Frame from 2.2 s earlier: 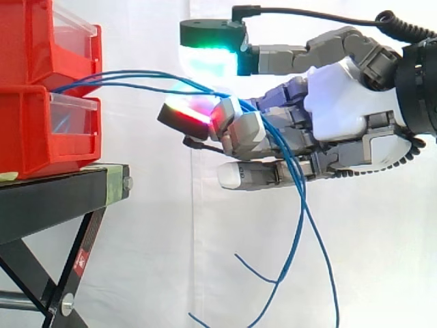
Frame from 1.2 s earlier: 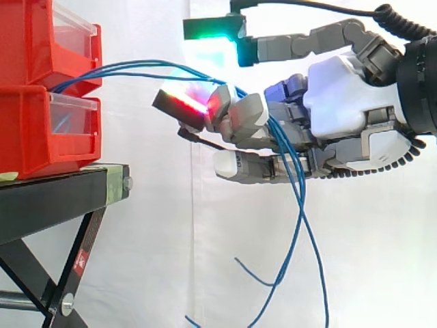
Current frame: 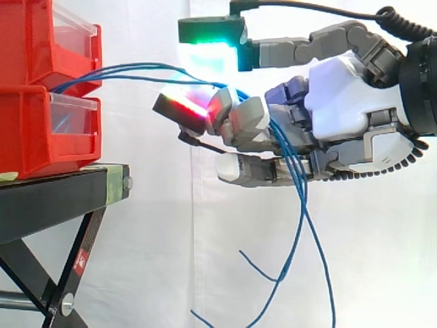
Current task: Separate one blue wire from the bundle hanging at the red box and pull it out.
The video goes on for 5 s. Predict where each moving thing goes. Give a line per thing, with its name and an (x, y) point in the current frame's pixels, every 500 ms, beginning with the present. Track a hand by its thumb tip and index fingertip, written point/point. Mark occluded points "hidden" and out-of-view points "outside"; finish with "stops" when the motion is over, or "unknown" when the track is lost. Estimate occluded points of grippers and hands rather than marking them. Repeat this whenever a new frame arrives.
blue wire: (261, 112) (261, 113) (261, 114) (262, 113) (277, 64) (272, 46) (281, 68) (290, 89) (287, 82) (281, 67) (280, 65)
blue wire: (281, 140) (280, 138) (279, 136) (280, 135) (301, 95) (300, 77) (308, 97) (317, 118) (312, 110) (305, 96) (304, 95)
blue wire with tape: (265, 119) (265, 120) (265, 121) (266, 122) (300, 94) (305, 82) (304, 92) (303, 102) (303, 100) (303, 94) (302, 93)
five-fingered robot hand: (196, 63)/(183, 86) (196, 63)/(182, 87) (195, 64)/(182, 88) (194, 66)/(182, 90) (224, 23)/(210, 49) (224, 12)/(210, 38) (224, 34)/(211, 57) (223, 56)/(213, 76) (220, 44)/(210, 67) (216, 24)/(205, 52) (216, 22)/(204, 49)

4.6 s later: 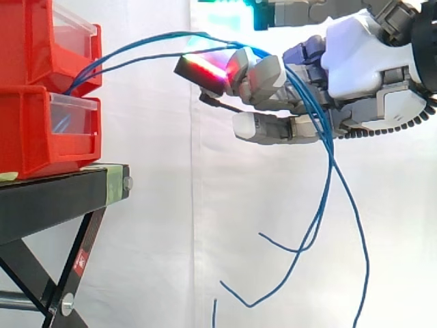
blue wire: (279, 64) (280, 66) (280, 67) (279, 69) (278, 71) (279, 73) (280, 74) (273, 70) (274, 72) stops
blue wire: (304, 94) (304, 96) (304, 98) (304, 100) (303, 102) (304, 104) (305, 106) (302, 101) stops
five-fingered robot hand: (215, 20)/(204, 49) (217, 23)/(204, 49) (217, 27)/(204, 52) (217, 32)/(205, 57) (217, 38)/(205, 61) (218, 39)/(205, 63) (218, 40)/(206, 64) (217, 43)/(206, 64) (217, 48)/(205, 63) (215, 43)/(204, 63) (215, 40)/(204, 62)

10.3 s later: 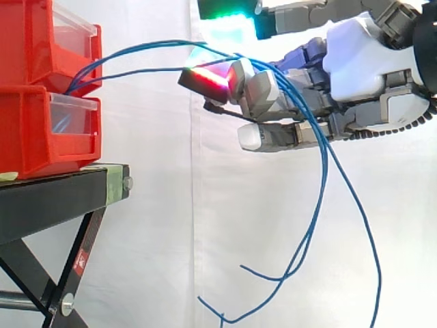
blue wire: (283, 79) (273, 69) (275, 70) (275, 70) (275, 70) (276, 70) (276, 70) (277, 70) (277, 69) (277, 69) (278, 77)
five-fingered robot hand: (218, 38)/(205, 61) (217, 18)/(206, 60) (217, 18)/(206, 60) (219, 24)/(206, 60) (220, 31)/(206, 60) (221, 31)/(206, 59) (222, 30)/(208, 58) (222, 28)/(209, 56) (222, 29)/(209, 56) (222, 29)/(209, 55) (222, 36)/(210, 62)

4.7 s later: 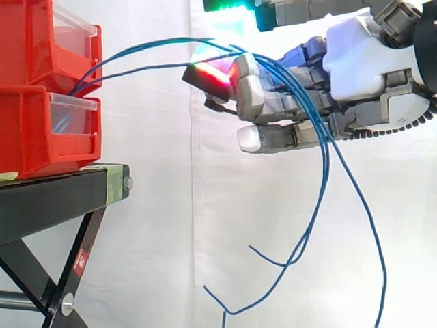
blue wire: (277, 68) (278, 83) (281, 100) (290, 116) (308, 136) (306, 138) (310, 150) (310, 147) (309, 139) (308, 131) (307, 130)
blue wire: (303, 100) (303, 115) (291, 135) (262, 153) (244, 162) (234, 179) (225, 186) (220, 187) (217, 187) (214, 187) (213, 187)
blue wire with tape: (303, 92) (296, 102) (273, 120) (198, 183) (163, 196) (156, 199) stops
five-fingered robot hand: (222, 29)/(209, 55) (222, 40)/(211, 66) (229, 58)/(219, 79) (248, 84)/(240, 102) (272, 118)/(268, 132) (310, 142)/(304, 157) (347, 167)/(338, 181) (348, 163)/(337, 178) (341, 153)/(329, 169) (333, 142)/(320, 159) (331, 139)/(318, 157)

